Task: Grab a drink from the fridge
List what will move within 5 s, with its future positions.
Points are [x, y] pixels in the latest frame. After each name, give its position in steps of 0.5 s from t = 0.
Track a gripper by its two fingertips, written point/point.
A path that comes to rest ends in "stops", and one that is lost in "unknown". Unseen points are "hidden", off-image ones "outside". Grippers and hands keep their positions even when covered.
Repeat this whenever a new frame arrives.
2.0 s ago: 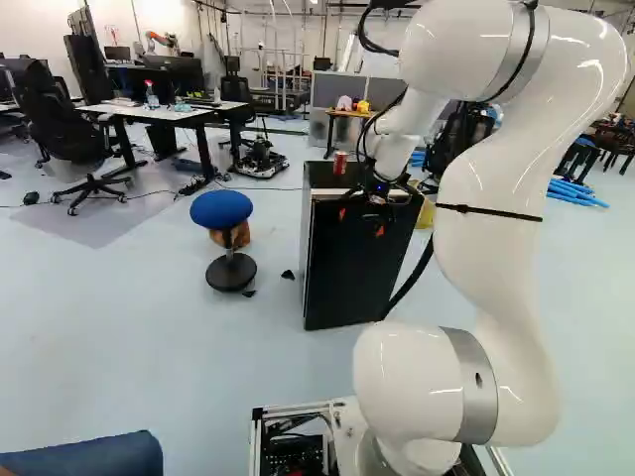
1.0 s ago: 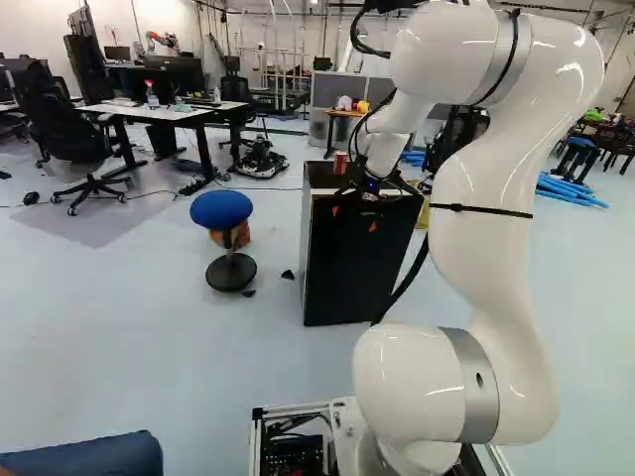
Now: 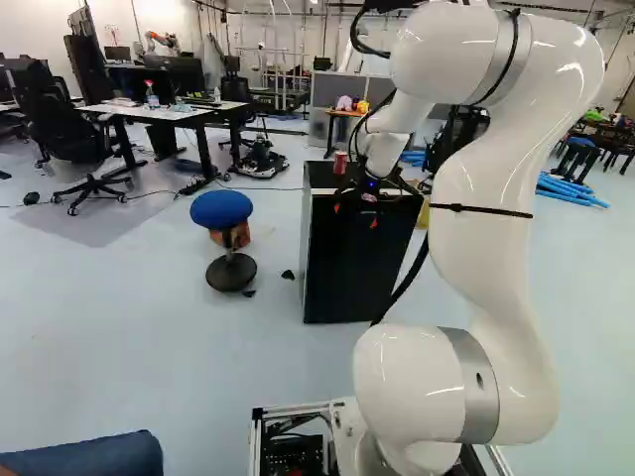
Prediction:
robot's right gripper: [337, 210]/[369, 225] [338, 213]/[371, 228] [338, 219]/[373, 234] [342, 214]/[378, 226] [340, 199]/[376, 206] [339, 180]/[374, 184] [340, 169]/[374, 172] [339, 165]/[373, 168] [337, 162]/[371, 165] [335, 160]/[368, 163] [334, 159]/[366, 162]

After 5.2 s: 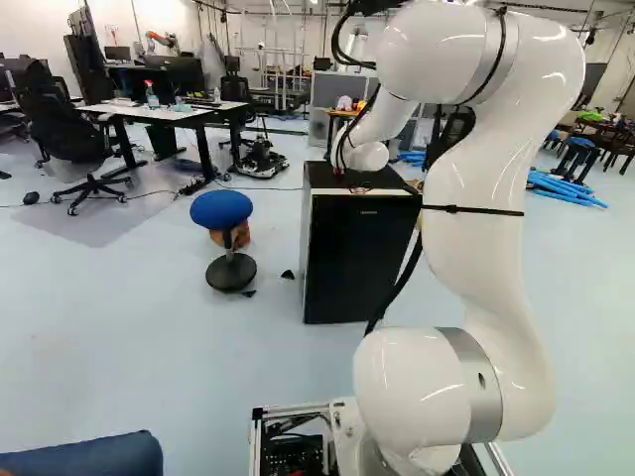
robot's right gripper: [333, 161]/[364, 164] [331, 166]/[361, 169] [329, 166]/[359, 168] [329, 160]/[357, 162] [327, 158]/[355, 160] [327, 158]/[354, 160] [335, 159]/[346, 159] [335, 153]/[346, 154] stops

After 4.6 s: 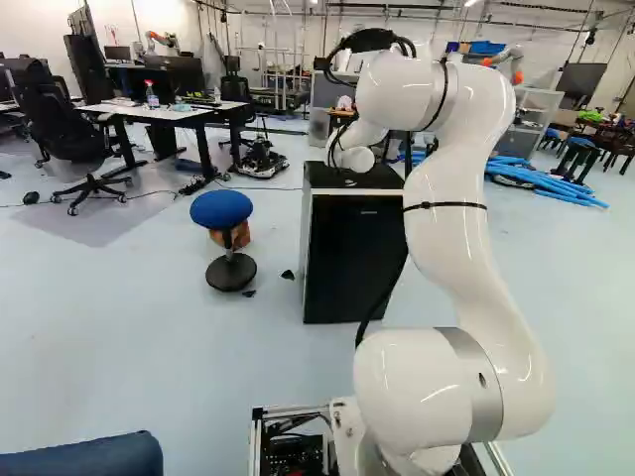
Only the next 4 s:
robot's right gripper: [336, 148]/[347, 149] [335, 149]/[347, 150] [335, 151]/[347, 152] [334, 158]/[348, 159] [335, 172]/[349, 173] [335, 188]/[351, 189] [336, 203]/[352, 203] [337, 212]/[353, 212] [337, 214]/[353, 214]

